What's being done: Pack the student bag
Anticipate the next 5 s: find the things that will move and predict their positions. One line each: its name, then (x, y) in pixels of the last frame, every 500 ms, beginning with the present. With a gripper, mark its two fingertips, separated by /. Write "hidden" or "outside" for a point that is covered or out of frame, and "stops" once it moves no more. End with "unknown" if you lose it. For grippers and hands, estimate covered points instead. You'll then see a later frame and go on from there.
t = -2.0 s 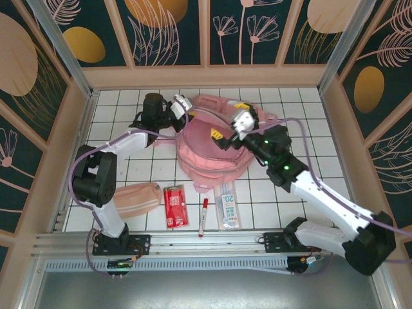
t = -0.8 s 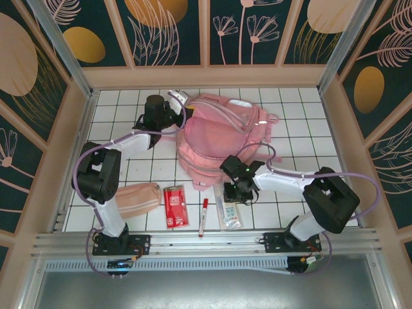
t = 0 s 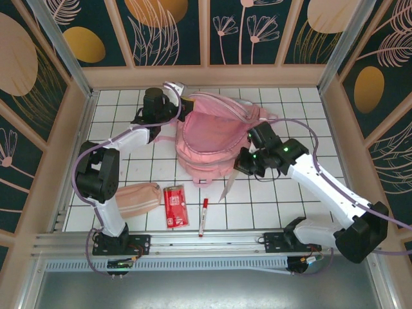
pink backpack: (218, 136) (209, 132) (210, 135) (213, 139) (218, 137) (219, 135) (221, 133) stops
clear plastic stationery packet: (231, 180) (216, 159) (215, 157) (214, 145) (221, 127) (215, 121) (214, 119) (214, 119) hidden hidden hidden
red stationery packet: (176, 207) (176, 207) (176, 207) (175, 208) (175, 208) (175, 208) (175, 208) (175, 208) (175, 208) (174, 208) (170, 198)
robot's left gripper: (193, 101)/(193, 101) (194, 99)/(194, 99) (193, 101)/(193, 101) (192, 102)/(192, 102) (196, 107)/(196, 107) (197, 108)/(197, 108) (197, 107)/(197, 107) (196, 109)/(202, 111) (180, 143)/(195, 146) (166, 191)/(182, 184) (166, 187)/(179, 180)
robot's right gripper: (235, 169)/(235, 169) (216, 148)/(216, 148) (211, 139)/(211, 139) (223, 145)/(223, 145) (238, 125)/(238, 125) (227, 118)/(227, 118) (223, 116)/(221, 126) (231, 135)/(240, 143) (199, 196)/(203, 183) (187, 212)/(182, 198) (181, 201)/(180, 199)

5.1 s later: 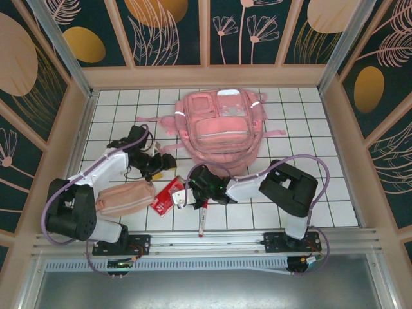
red stationery packet: (169, 196) (174, 188) (174, 188) (174, 188) (176, 185) (178, 182) (179, 179) (178, 179) (178, 178) (186, 169) (220, 128)
robot's left gripper: (162, 176)/(175, 169) (159, 181)/(173, 174) (161, 178)/(172, 172) (168, 186)/(175, 182) (173, 184)/(175, 182) (172, 184)/(175, 181) (171, 184)/(174, 182) (170, 185)/(173, 182) (171, 185)/(173, 183) (171, 184)/(173, 182) (161, 143)/(166, 143)
robot's right gripper: (181, 198)/(181, 198) (184, 180)/(184, 180) (178, 165)/(183, 156) (184, 174)/(192, 176) (186, 176)/(195, 179) (178, 166)/(184, 167) (182, 166)/(188, 165) (180, 171)/(182, 171) (178, 171)/(182, 171) (180, 170)/(180, 170) (198, 132)/(198, 132)

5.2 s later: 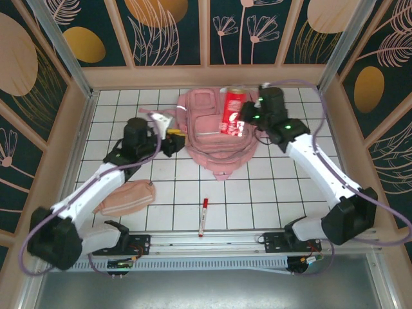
pink backpack: (220, 128) (220, 128) (221, 125) (225, 126) (225, 128) (224, 128) (223, 128) (225, 129) (227, 130) stops
red stationery packet: (234, 111) (290, 111) (278, 118) (244, 146) (237, 131) hidden hidden hidden hidden hidden hidden
robot's left gripper: (180, 133)/(186, 136) (208, 132)/(213, 146) (211, 134)/(211, 134) (216, 102)/(216, 102) (223, 106)/(223, 106) (222, 106)/(222, 106) (224, 105)/(224, 105) (228, 102)/(228, 102) (230, 101)/(230, 101) (220, 105)/(225, 107) (181, 104)/(200, 106)
robot's right gripper: (242, 109)/(242, 109) (299, 111)/(299, 111) (288, 117)/(288, 117) (253, 143)/(253, 143) (244, 126)/(244, 126) (226, 106)/(227, 113) (229, 115)/(230, 119) (213, 121)/(215, 124) (210, 119)/(212, 123) (238, 131)/(243, 135) (262, 130)/(270, 134)

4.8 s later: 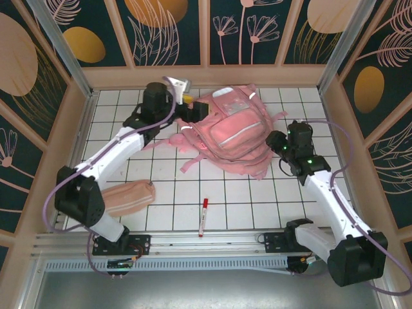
pink backpack: (230, 129) (230, 129) (230, 129) (222, 125) (214, 121) (212, 119) (214, 119) (215, 118) stops
robot's left gripper: (192, 100)/(208, 105) (187, 117)/(204, 114) (192, 126)/(202, 121) (192, 127)/(192, 127) (189, 146)/(189, 146) (175, 142)/(187, 132) (173, 143)/(183, 130) (177, 140)/(178, 138) (178, 137)/(178, 137) (181, 136)/(181, 136) (182, 136)/(182, 136)
robot's right gripper: (270, 137)/(278, 142) (241, 139)/(249, 141) (239, 146)/(247, 148) (242, 145)/(249, 146) (236, 117)/(244, 119) (208, 149)/(217, 151) (206, 147)/(214, 149) (199, 147)/(208, 148) (193, 140)/(204, 142) (195, 141)/(206, 143) (198, 144)/(210, 146)

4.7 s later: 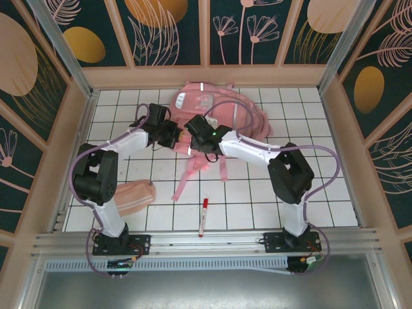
pink backpack: (218, 119) (218, 119) (220, 121) (214, 124) (209, 128) (205, 131) (204, 131) (205, 131) (201, 131) (191, 130) (190, 130)
robot's left gripper: (181, 135)/(181, 135) (182, 135)/(182, 135) (182, 136)/(182, 136) (174, 130)/(174, 130) (166, 112)/(173, 106) (162, 138)/(170, 128) (178, 139)/(178, 139) (176, 131)/(176, 131) (152, 124)/(162, 119) (154, 152)/(162, 140) (159, 145)/(159, 145)
robot's right gripper: (197, 142)/(209, 144) (202, 144)/(210, 146) (219, 147)/(219, 147) (226, 157)/(226, 157) (213, 158)/(213, 158) (185, 157)/(185, 157) (184, 156)/(184, 156) (220, 152)/(220, 152) (185, 157)/(185, 157) (172, 157)/(172, 157) (172, 160)/(172, 160)

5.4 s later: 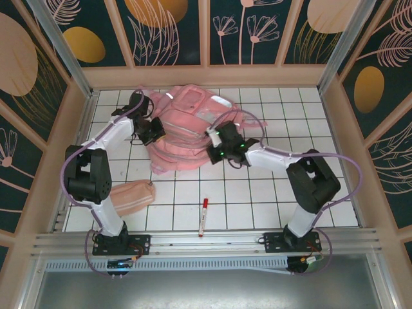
robot's left gripper: (161, 136)/(161, 136) (166, 131)/(166, 131) (160, 132)/(160, 132) (161, 132)/(169, 129) (175, 140)/(185, 133) (175, 150)/(184, 144) (175, 151)/(184, 144) (175, 151)/(184, 145) (176, 151)/(185, 144) (189, 125)/(201, 124) (197, 134)/(208, 136)
robot's right gripper: (210, 151)/(210, 151) (227, 134)/(228, 133) (252, 132)/(258, 132) (227, 146)/(233, 141) (227, 138)/(229, 132) (222, 135)/(223, 129) (221, 143)/(221, 137) (220, 141)/(220, 141) (227, 134)/(227, 134) (244, 118)/(254, 112) (262, 110)/(286, 108)

